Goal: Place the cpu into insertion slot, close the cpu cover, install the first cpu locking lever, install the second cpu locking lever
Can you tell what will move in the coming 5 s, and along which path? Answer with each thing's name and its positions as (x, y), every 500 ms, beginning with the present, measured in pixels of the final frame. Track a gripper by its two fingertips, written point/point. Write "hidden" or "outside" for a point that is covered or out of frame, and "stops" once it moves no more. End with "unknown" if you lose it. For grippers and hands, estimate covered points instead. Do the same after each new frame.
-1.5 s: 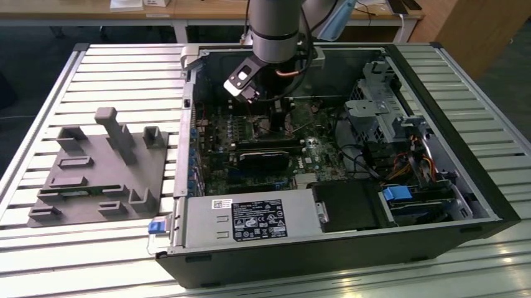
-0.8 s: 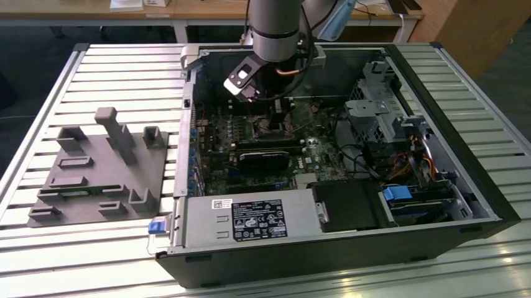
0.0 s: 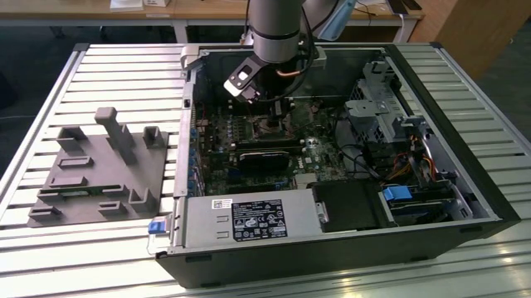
gripper: (273, 131)/(273, 129) (273, 130)/(273, 130) (273, 130)/(273, 129) (273, 129)/(273, 129) (273, 128)/(273, 128) (273, 127)/(273, 126) (274, 123)/(274, 123) (274, 119)/(274, 118) (275, 119)/(275, 118) (275, 121)/(275, 120) (280, 120)/(280, 120)

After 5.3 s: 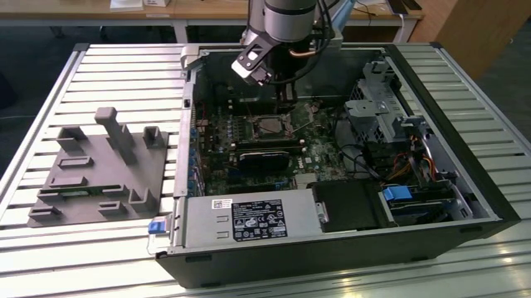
gripper: (281, 118)/(281, 118) (282, 117)/(282, 117) (288, 117)/(288, 117) (291, 117)/(291, 117) (293, 117)/(293, 116) (294, 116)/(294, 116) (297, 115)/(297, 115) (301, 115)/(301, 114) (305, 114)/(305, 114) (309, 114)/(308, 114) (310, 114)/(310, 114)

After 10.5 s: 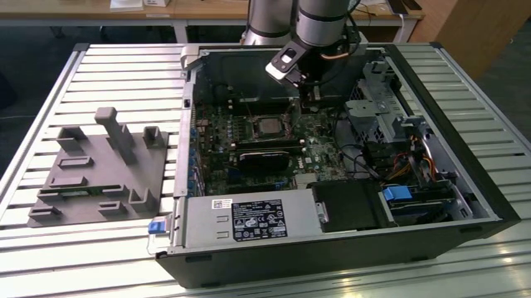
metal cpu cover: (293, 114) (289, 114) (284, 116) (275, 122) (272, 125) stops
gripper: (303, 117)/(303, 117) (296, 117)/(296, 117) (292, 118)/(292, 118) (290, 119)/(290, 119) (286, 121)/(286, 121) (280, 122)/(280, 122) (277, 122)/(277, 122) (274, 122)/(274, 122) stops

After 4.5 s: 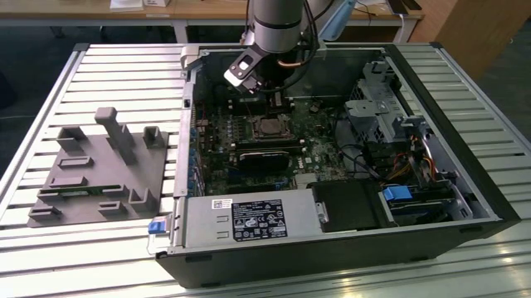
gripper: (271, 122)/(271, 122) (271, 122)/(271, 122) (271, 121)/(271, 121) (272, 118)/(272, 118) (272, 115)/(272, 115) (273, 109)/(273, 108) stops

